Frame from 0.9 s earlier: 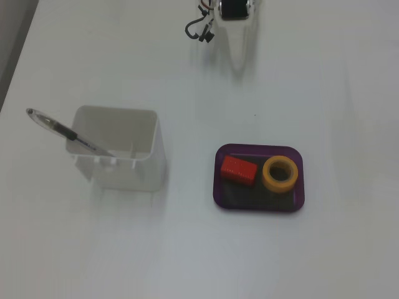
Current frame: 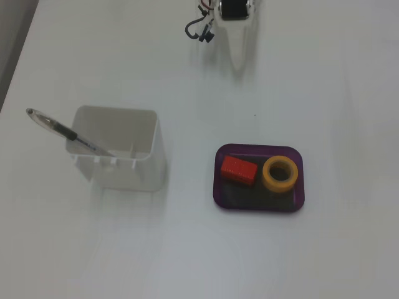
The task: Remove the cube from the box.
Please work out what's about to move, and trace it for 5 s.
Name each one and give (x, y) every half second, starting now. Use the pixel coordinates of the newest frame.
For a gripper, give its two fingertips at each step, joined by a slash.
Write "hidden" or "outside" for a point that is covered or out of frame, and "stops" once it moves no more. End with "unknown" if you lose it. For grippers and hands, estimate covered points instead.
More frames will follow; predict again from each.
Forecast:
red block: (239, 171) (239, 171) (239, 171) (239, 171) (239, 171) (240, 169) (241, 164) (247, 146) (248, 91) (243, 96) (238, 102)
gripper: (237, 68)/(237, 68) (240, 52)/(240, 52) (240, 58)/(240, 60) (262, 101)/(265, 115) (251, 153)/(250, 171) (246, 162)/(245, 180) (246, 166)/(245, 170) (254, 152)/(253, 156) (254, 101)/(254, 105) (245, 93)/(246, 97) (242, 103)/(243, 107)

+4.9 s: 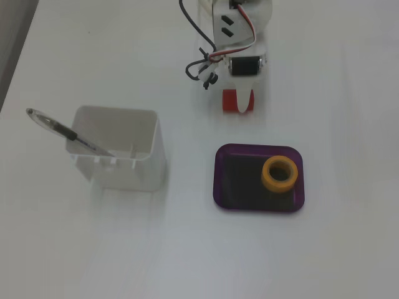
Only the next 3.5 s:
gripper: (242, 102)/(243, 106) (242, 105)/(243, 109) (245, 102)/(247, 116) (257, 76)/(260, 86) (249, 47)/(252, 49) (244, 66)/(247, 71) (243, 69)/(243, 75) (243, 68)/(243, 69)

